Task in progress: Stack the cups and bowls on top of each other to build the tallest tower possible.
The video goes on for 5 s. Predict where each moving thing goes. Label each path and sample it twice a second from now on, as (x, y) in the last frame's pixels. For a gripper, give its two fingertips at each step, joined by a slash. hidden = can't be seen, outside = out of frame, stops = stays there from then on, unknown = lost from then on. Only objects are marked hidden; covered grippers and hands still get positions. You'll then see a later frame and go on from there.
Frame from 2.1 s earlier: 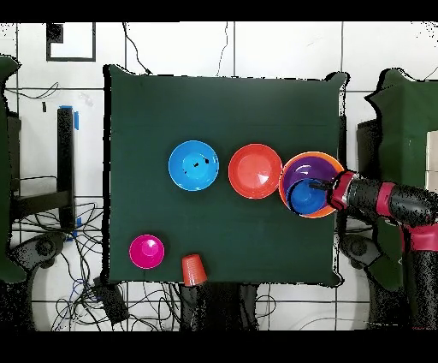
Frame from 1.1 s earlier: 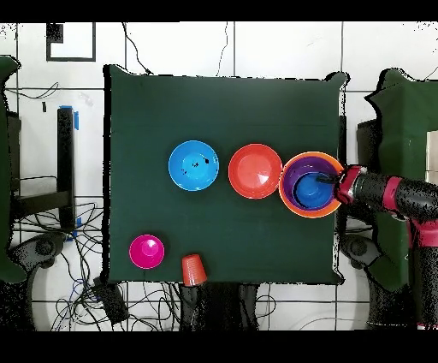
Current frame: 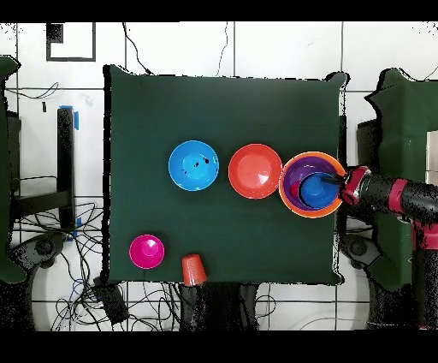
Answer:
dark blue cup: (319, 190) (322, 193) (322, 199) (320, 202) (317, 203) (315, 202) (312, 207) (313, 210) (313, 211) (310, 212) (303, 211)
gripper: (325, 178)/(325, 178) (329, 181)/(329, 181) (329, 187)/(329, 187) (326, 190)/(326, 190) (323, 190)/(323, 190) (321, 190)/(321, 190) (317, 196)/(323, 185) (318, 196)/(323, 186) (316, 199)/(322, 189) (306, 201)/(312, 190) (297, 198)/(304, 187)

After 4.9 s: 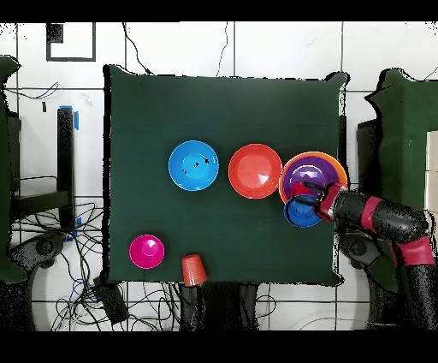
gripper: (299, 198)/(305, 187) (295, 199)/(301, 188) (298, 198)/(305, 187) (302, 191)/(309, 180) (310, 183)/(317, 173) (315, 180)/(322, 170) (316, 180)/(323, 170) (319, 183)/(327, 173) (318, 193)/(325, 182) stops

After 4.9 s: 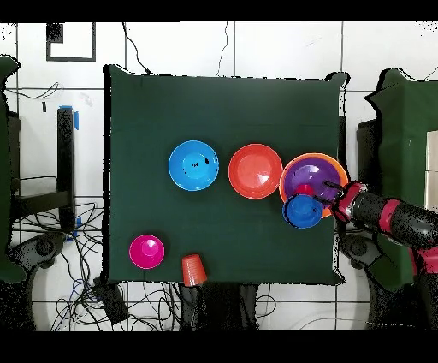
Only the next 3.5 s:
dark blue cup: (302, 211) (302, 211) (304, 212) (302, 211) (299, 208) (295, 201) (293, 198) (292, 196)
gripper: (317, 196)/(325, 186) (316, 197)/(324, 187) (323, 201)/(331, 190) (324, 205)/(332, 194) (321, 206)/(329, 196) (315, 207)/(322, 197) (311, 209)/(319, 199) (327, 208)/(335, 198)

